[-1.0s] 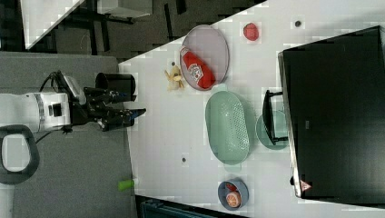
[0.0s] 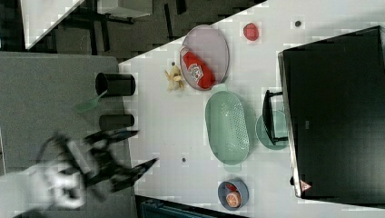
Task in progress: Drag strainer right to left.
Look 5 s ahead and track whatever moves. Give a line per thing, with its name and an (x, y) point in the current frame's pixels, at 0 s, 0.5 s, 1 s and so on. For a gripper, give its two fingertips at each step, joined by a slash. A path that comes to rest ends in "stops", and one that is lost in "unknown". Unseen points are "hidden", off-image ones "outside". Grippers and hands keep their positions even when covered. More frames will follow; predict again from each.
green oval strainer: (227, 128) (227, 128) (227, 128) (227, 128) (224, 129) (213, 132) (201, 134) (190, 136) (181, 135) (172, 134) (167, 135)
black robot gripper: (139, 131)/(158, 158) (187, 122)/(200, 147) (218, 117)/(225, 141) (221, 116)/(227, 140) (223, 117)/(226, 139) (211, 119)/(214, 142) (200, 122)/(202, 144) (188, 124)/(191, 145) (177, 122)/(180, 142) (167, 120)/(169, 139) (160, 122)/(162, 142)

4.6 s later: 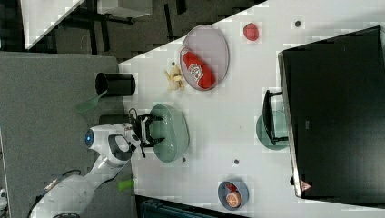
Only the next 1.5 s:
green oval strainer: (169, 134) (166, 135) (163, 137) (162, 137)
black robot gripper: (164, 119)/(165, 139) (159, 124)/(161, 143) (155, 128)/(157, 148) (126, 121)/(133, 143)

